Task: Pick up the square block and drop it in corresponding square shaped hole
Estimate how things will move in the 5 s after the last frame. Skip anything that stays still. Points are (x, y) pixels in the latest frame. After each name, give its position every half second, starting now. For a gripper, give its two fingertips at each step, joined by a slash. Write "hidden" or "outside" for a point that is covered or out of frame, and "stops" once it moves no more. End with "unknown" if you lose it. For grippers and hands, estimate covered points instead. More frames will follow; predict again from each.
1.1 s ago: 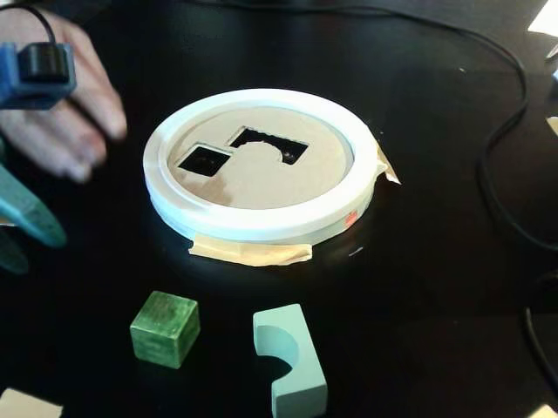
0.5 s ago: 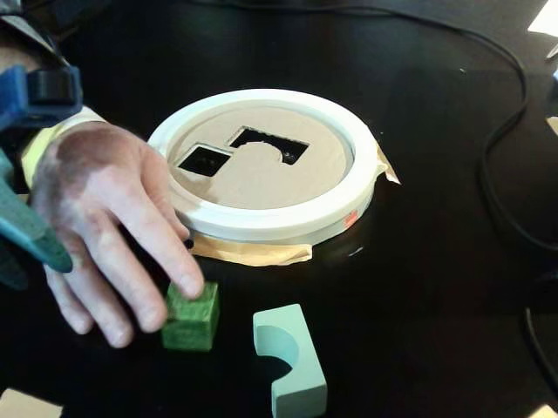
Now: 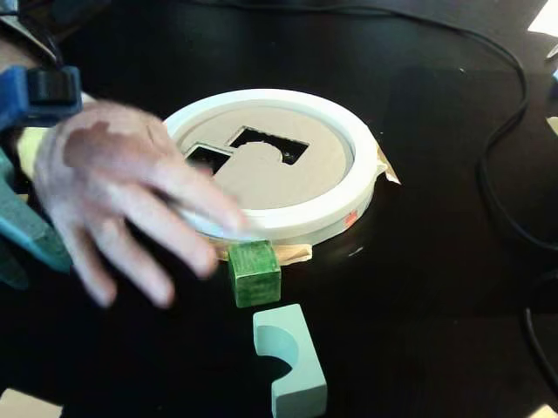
green cube block: (255, 273) (255, 273) (255, 273) (255, 273) (255, 273) (255, 273) (255, 273) (255, 273) (251, 274) (238, 275) (221, 248)
gripper: (14, 267)/(81, 271) (13, 268)/(79, 274) (13, 268)/(80, 272) (14, 262)/(79, 263) (39, 165)/(75, 86) (152, 159)/(271, 100) (183, 241)/(332, 216) (212, 248)/(357, 223) (221, 267)/(335, 250) (212, 273)/(287, 266) (204, 274)/(261, 269)

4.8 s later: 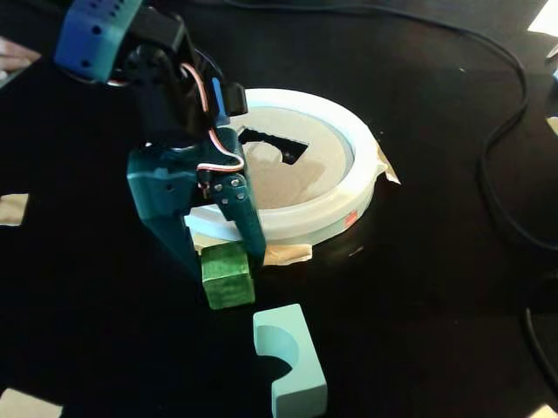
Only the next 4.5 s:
green cube block: (228, 275) (212, 208) (197, 141) (186, 92) (192, 117) (198, 141) (202, 156) stops
gripper: (203, 274)/(263, 270) (202, 233)/(261, 224) (155, 143)/(211, 140) (181, 93)/(229, 95) (191, 137)/(237, 144) (184, 131)/(229, 139) (176, 128)/(274, 146) (146, 90)/(256, 108) (79, 142)/(201, 155) (44, 218)/(110, 194)

